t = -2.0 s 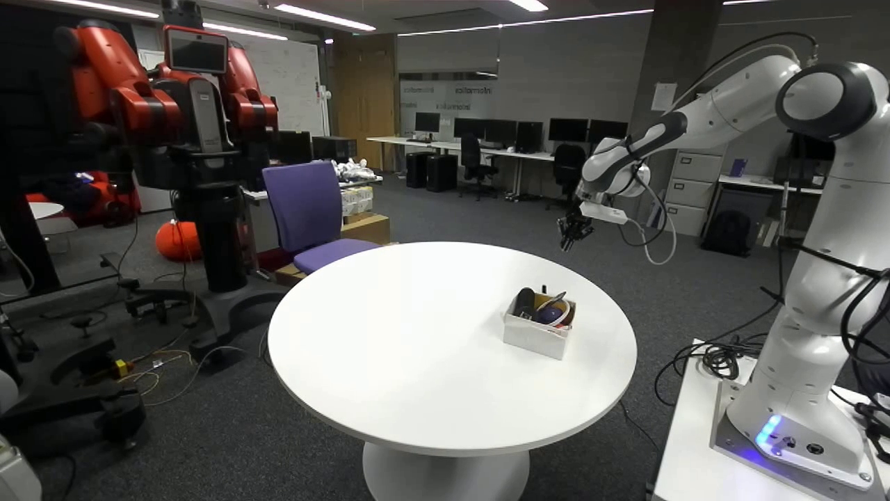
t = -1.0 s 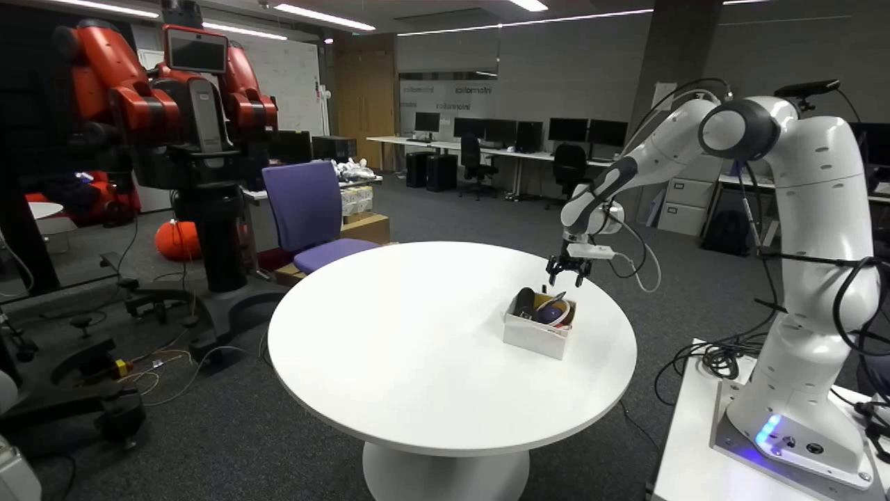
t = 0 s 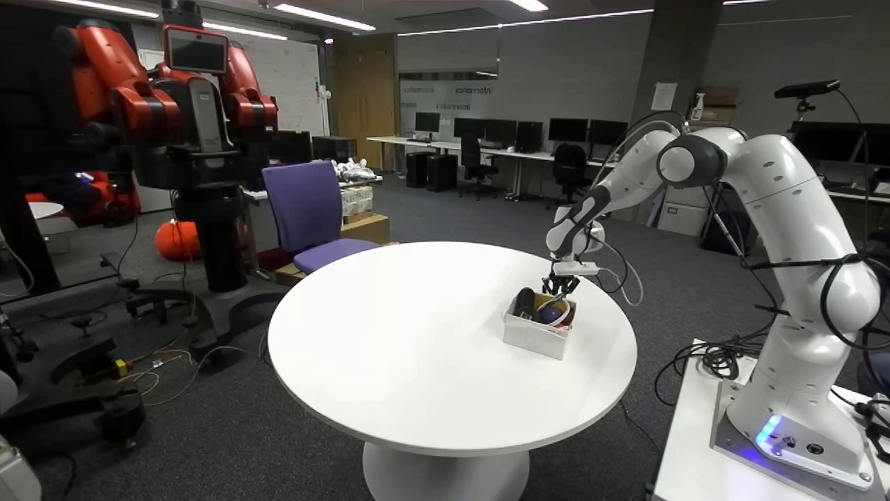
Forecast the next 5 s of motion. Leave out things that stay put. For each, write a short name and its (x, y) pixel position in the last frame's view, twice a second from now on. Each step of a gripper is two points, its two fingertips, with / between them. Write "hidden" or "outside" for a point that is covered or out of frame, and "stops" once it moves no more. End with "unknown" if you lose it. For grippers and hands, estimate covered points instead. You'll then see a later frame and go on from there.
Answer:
gripper: (562, 302)/(555, 303) (559, 304)/(557, 304) (562, 304)/(556, 304) (563, 304)/(554, 305) (561, 306)/(553, 307) (558, 308)/(557, 308) (560, 293)/(559, 293) (552, 284)/(551, 284) (539, 300)/(537, 301) (543, 299)/(530, 301) (553, 284)/(531, 284)

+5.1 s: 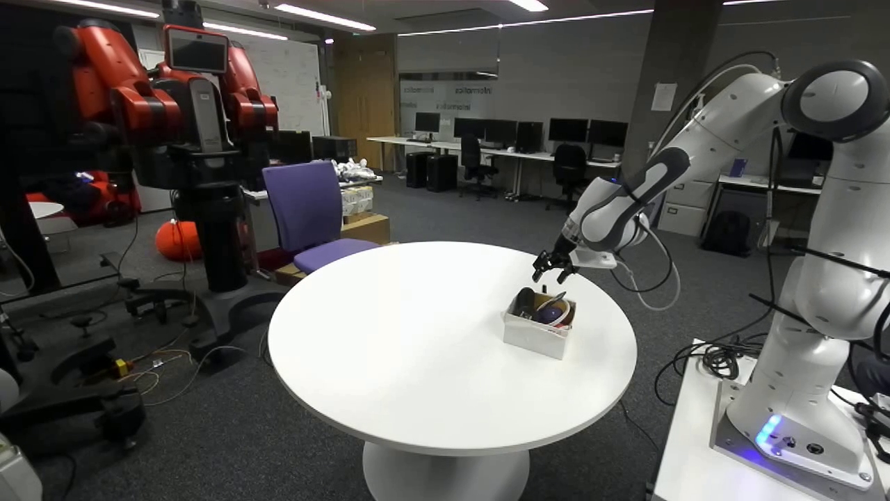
long black utensil: (547, 310) (547, 310) (547, 310) (547, 310) (547, 310) (547, 310) (547, 310) (547, 310) (548, 301) (549, 289) (553, 285)
gripper: (557, 282)/(535, 281) (584, 271)/(561, 270) (576, 274)/(551, 272) (565, 283)/(541, 282) (565, 281)/(541, 280) (561, 285)/(537, 283) (560, 290)/(538, 289) (553, 293)/(543, 293) (550, 285)/(545, 285) (551, 264)/(546, 264) (555, 255)/(551, 255)

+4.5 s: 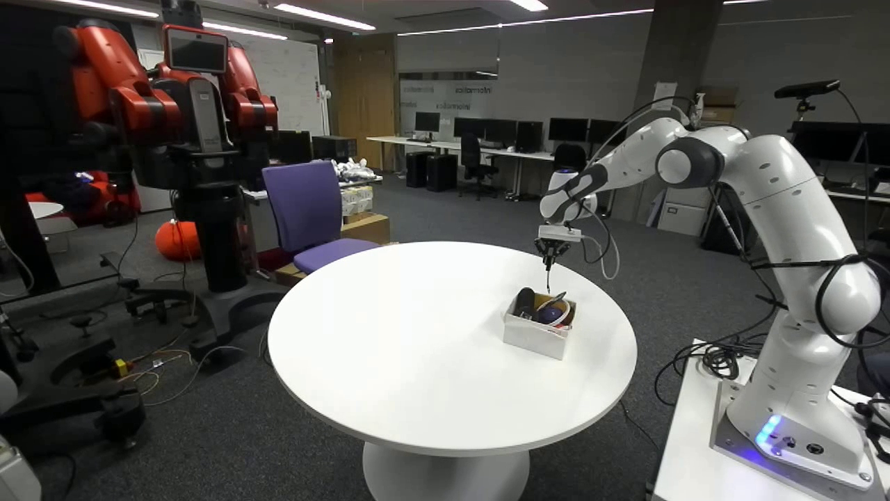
long black utensil: (549, 288) (553, 285) (558, 281) (555, 282) (553, 284) (552, 295) (552, 303) (552, 307) stops
gripper: (551, 264)/(546, 263) (556, 255)/(551, 254) (548, 254)/(543, 254) (541, 255)/(536, 256) (537, 260)/(532, 261) (535, 273)/(531, 275) (534, 283)/(530, 284) (535, 284)/(529, 287) (542, 279)/(524, 286) (550, 280)/(529, 288) (577, 276)/(555, 281)

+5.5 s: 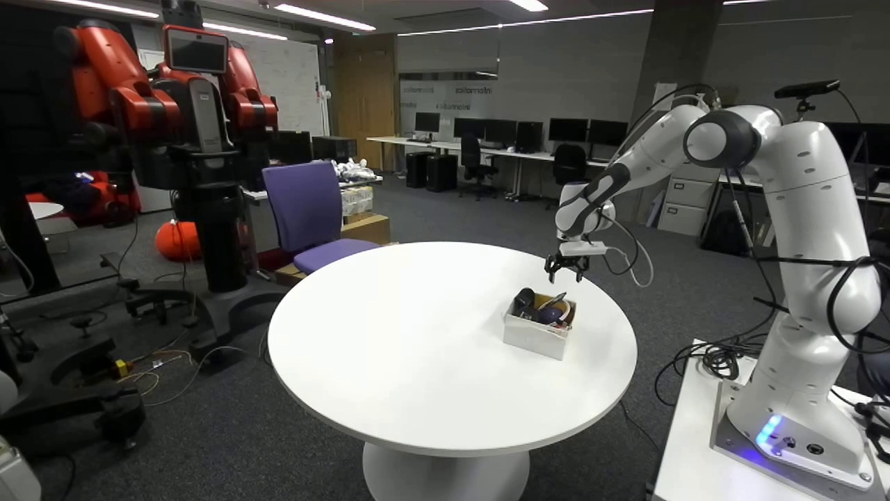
gripper: (577, 280)/(553, 282) (576, 288)/(552, 289) (578, 292)/(555, 294) (575, 294)/(551, 296) (573, 299)/(551, 301) (564, 301)/(556, 302) (559, 296)/(558, 296) (554, 281)/(553, 281) (558, 279)/(558, 279) (551, 295)/(550, 295) (546, 299)/(540, 301)

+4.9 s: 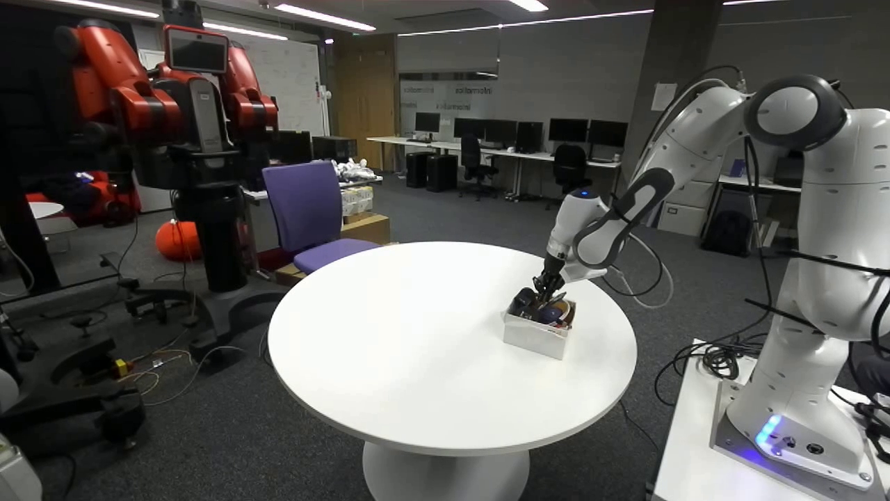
gripper: (545, 300)/(541, 301) (554, 291)/(537, 294) (568, 285)/(545, 288) (576, 274)/(552, 275) (569, 282)/(545, 282) (564, 290)/(540, 290) (561, 298)/(537, 298) (559, 303)/(535, 303) (553, 304)/(537, 305) (545, 303)/(542, 303) (544, 302)/(542, 303)

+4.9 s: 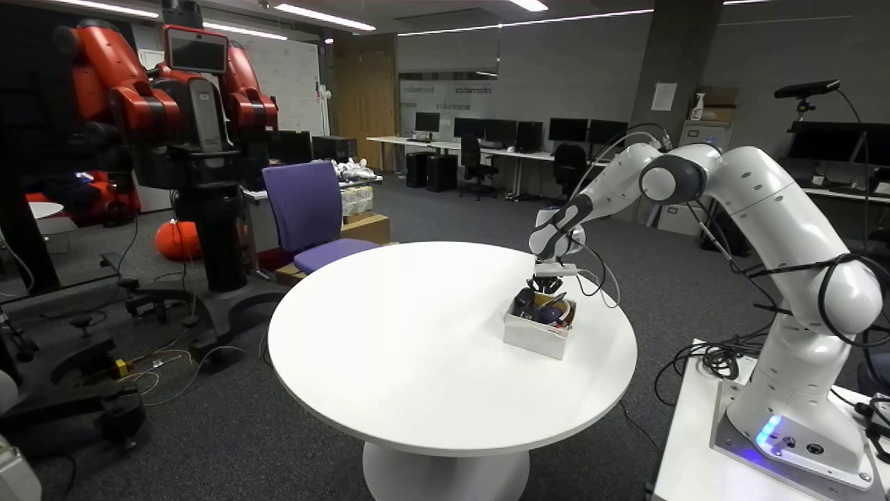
thin metal utensil: (547, 308) (548, 295) (552, 268) (550, 269) (547, 285) (548, 295) (548, 302) stops
gripper: (544, 303)/(542, 303) (545, 290)/(543, 290) (552, 262)/(550, 261) (550, 259)/(548, 259) (542, 280)/(540, 281) (544, 291)/(542, 291) (547, 298)/(545, 299) (553, 298)/(541, 301) (561, 286)/(536, 291) (583, 264)/(561, 271) (599, 249)/(582, 259)

